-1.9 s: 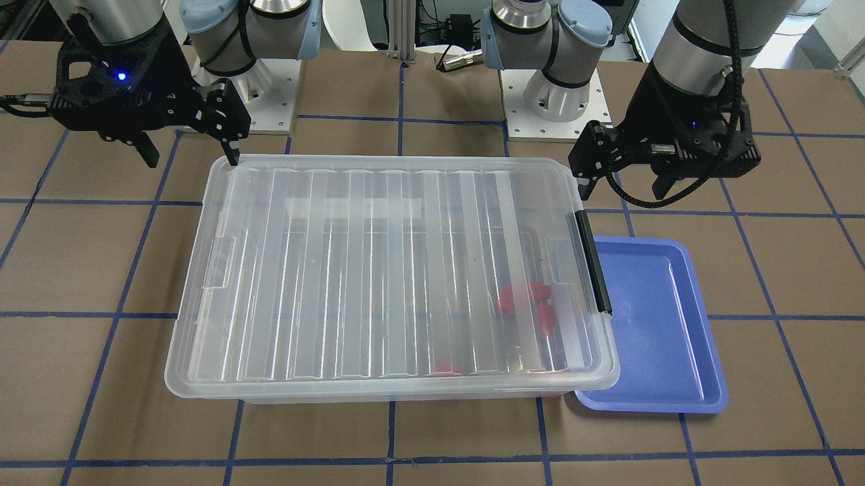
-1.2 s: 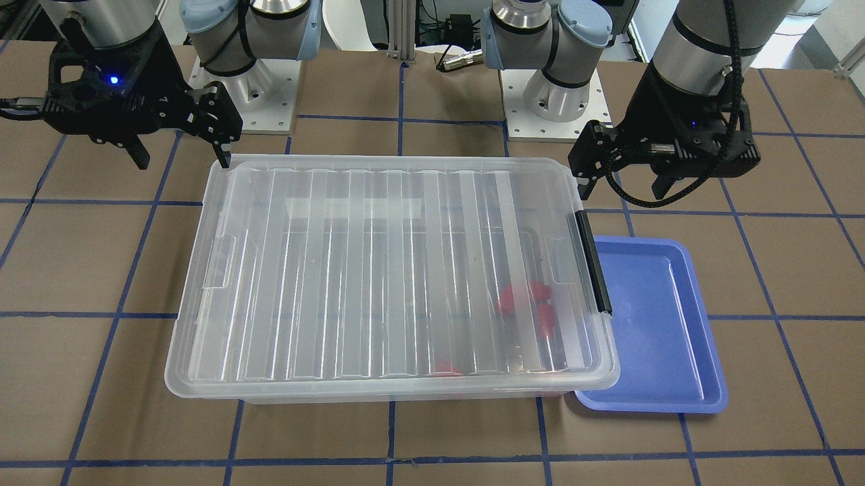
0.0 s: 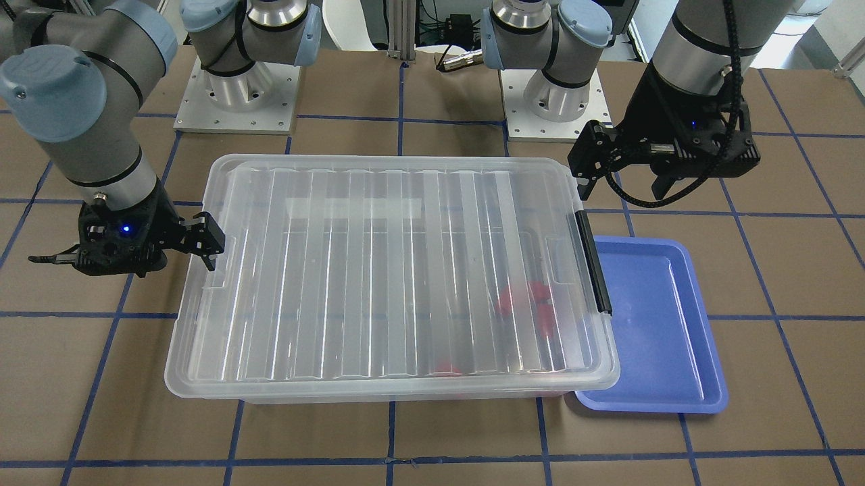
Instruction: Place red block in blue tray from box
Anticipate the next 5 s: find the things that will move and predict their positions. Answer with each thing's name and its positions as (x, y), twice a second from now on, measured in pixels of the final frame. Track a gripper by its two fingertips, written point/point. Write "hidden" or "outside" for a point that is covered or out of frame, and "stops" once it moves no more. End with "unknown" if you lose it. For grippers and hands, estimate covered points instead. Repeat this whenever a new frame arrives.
clear plastic box lid: (389, 273) (368, 274) (346, 275) (321, 275) (298, 274) (281, 273) (264, 272) (250, 271) (242, 270) stops
robot's left gripper: (653, 194)/(585, 195) (653, 194)/(585, 195) (654, 196)/(586, 197) (655, 196)/(586, 197) (655, 196)/(586, 197) (655, 196)/(587, 198) (659, 193)/(590, 195) (665, 192)/(595, 195) (629, 215)/(562, 217) (559, 253)/(500, 247) (541, 266)/(486, 256)
robot's right gripper: (210, 265)/(147, 271) (203, 276)/(140, 282) (161, 283)/(98, 287) (138, 282)/(73, 286) (118, 279)/(53, 284) (98, 275)/(31, 280) (81, 272)/(13, 277) (62, 271)/outside (51, 268)/outside (51, 268)/outside (37, 244)/outside

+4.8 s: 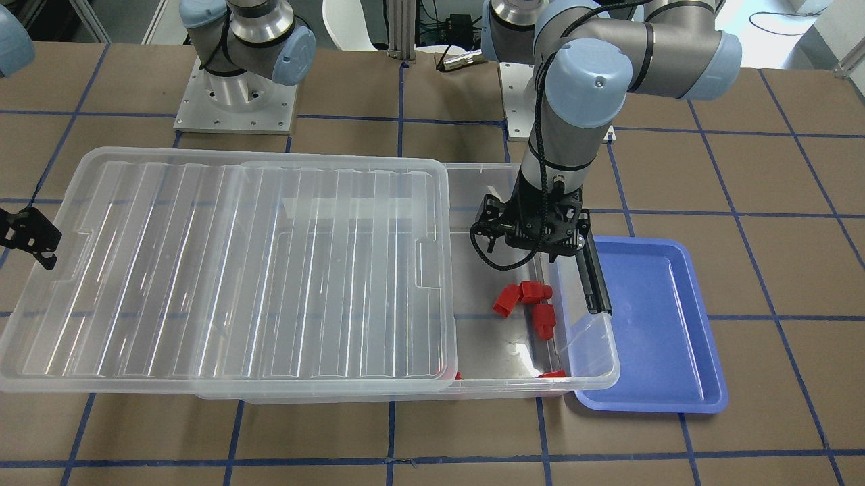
red block: (507, 300) (507, 300) (507, 300) (507, 300) (507, 300) (507, 300) (507, 300) (514, 299) (522, 298) (611, 273) (673, 258)
robot's left gripper: (545, 261)/(490, 252) (532, 281)/(480, 269) (537, 289)/(488, 275) (531, 291)/(484, 278) (526, 299)/(480, 286) (523, 308)/(480, 296) (511, 308)/(486, 301) (508, 309)/(490, 303) (525, 307)/(505, 303) (595, 270)/(573, 268) (688, 261)/(667, 262)
robot's right gripper: (45, 260)/outside (34, 177)/outside (56, 140)/outside (163, 151)/(88, 148) (225, 157)/(153, 154) (228, 158)/(156, 155) (227, 159)/(156, 156) (227, 159)/(156, 156) (227, 158)/(155, 156) (225, 159)/(153, 156) (178, 165)/(104, 161)

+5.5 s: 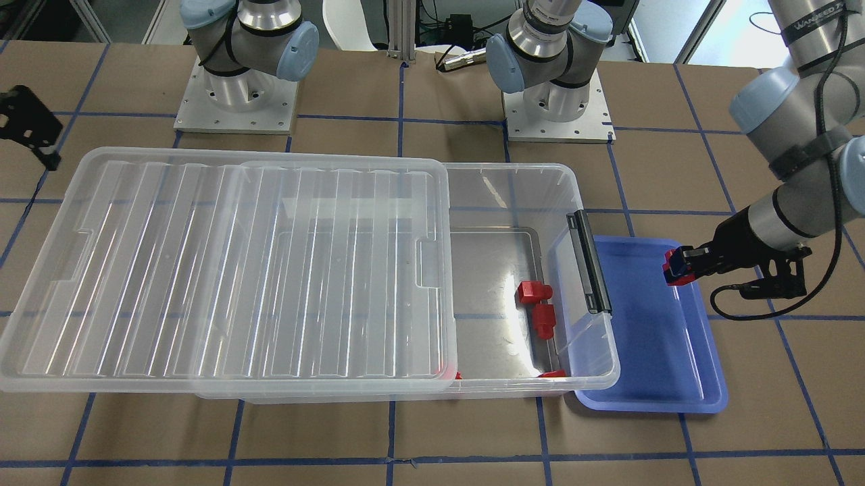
clear plastic box lid: (239, 270) (239, 270) (239, 270) (239, 270) (258, 272) (289, 273) (330, 273) (370, 273) (378, 273) stops
red block: (679, 267) (641, 289) stops
robot's left gripper: (679, 279)/(663, 280) (666, 289)/(644, 289) (701, 284)/(654, 285) (684, 243)/(624, 244) (656, 200)/(589, 199) (625, 185)/(558, 184) (616, 183)/(549, 184) (618, 178)/(551, 179) (621, 176)/(553, 177) stops
robot's right gripper: (20, 171)/outside outside (19, 251)/outside (42, 253)/outside (66, 259)/(3, 268) (97, 265)/(35, 274) (137, 271)/(75, 279) (176, 272)/(114, 281) (177, 273)/(114, 282) (119, 261)/(46, 269) (109, 173)/(27, 179)

